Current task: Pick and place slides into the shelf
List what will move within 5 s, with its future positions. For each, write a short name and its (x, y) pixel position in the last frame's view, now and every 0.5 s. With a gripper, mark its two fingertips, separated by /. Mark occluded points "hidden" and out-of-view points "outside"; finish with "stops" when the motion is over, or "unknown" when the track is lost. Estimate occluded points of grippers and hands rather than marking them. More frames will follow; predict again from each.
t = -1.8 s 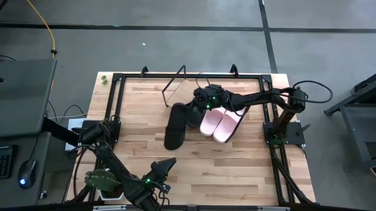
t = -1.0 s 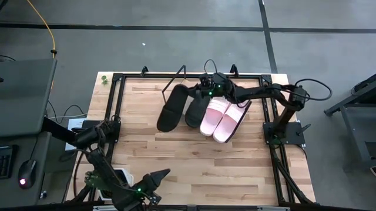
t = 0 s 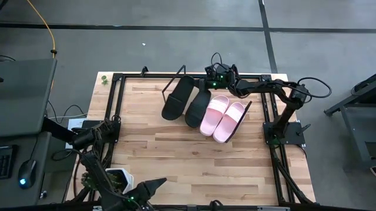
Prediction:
robot's left gripper: (166, 180)/(166, 179) (173, 149)/(173, 151) (170, 121)/(171, 125) (160, 110)/(163, 115) (155, 105)/(158, 110) (155, 105)/(158, 111) (155, 106)/(158, 111) (155, 105)/(158, 111) (143, 94)/(147, 101) (132, 85)/(136, 93) (136, 91)/(138, 101)
robot's right gripper: (189, 82)/(189, 81) (191, 80)/(192, 80) (190, 82)/(191, 82) (192, 82)/(192, 82) (193, 80)/(194, 80) (194, 81)/(195, 80) (194, 80)/(197, 80) (196, 80)/(200, 79) (193, 73)/(195, 72) (196, 73)/(196, 69) (195, 82)/(194, 76)

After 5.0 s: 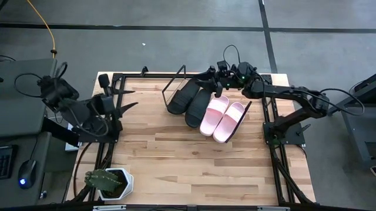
robot's left gripper: (136, 91)/(138, 101) (129, 89)/(131, 99) (125, 90)/(127, 99) (124, 98)/(124, 107) (123, 95)/(123, 104) (121, 90)/(121, 100) (136, 95)/(137, 105) (154, 79)/(155, 87) (126, 79)/(127, 87) (124, 87)/(125, 96) (130, 92)/(131, 100)
robot's right gripper: (195, 82)/(194, 76) (197, 90)/(194, 83) (205, 95)/(201, 86) (217, 102)/(213, 91) (224, 93)/(223, 81) (226, 86)/(225, 76) (226, 87)/(225, 77) (225, 90)/(224, 80) (255, 99)/(251, 86) (262, 105)/(259, 92) (272, 111)/(269, 98)

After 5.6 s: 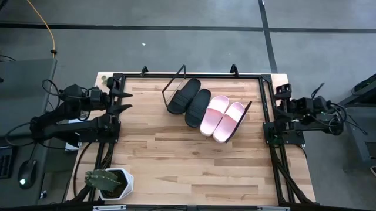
robot's left gripper: (133, 95)/(133, 103) (139, 100)/(138, 108) (142, 104)/(141, 112) (145, 107)/(144, 114) (148, 108)/(147, 115) (150, 109)/(150, 116) stops
robot's right gripper: (273, 109)/(272, 96) (261, 110)/(261, 99) (257, 112)/(256, 101) (253, 112)/(253, 102) (248, 114)/(248, 103) (239, 119)/(239, 110) (235, 122)/(236, 112) stops

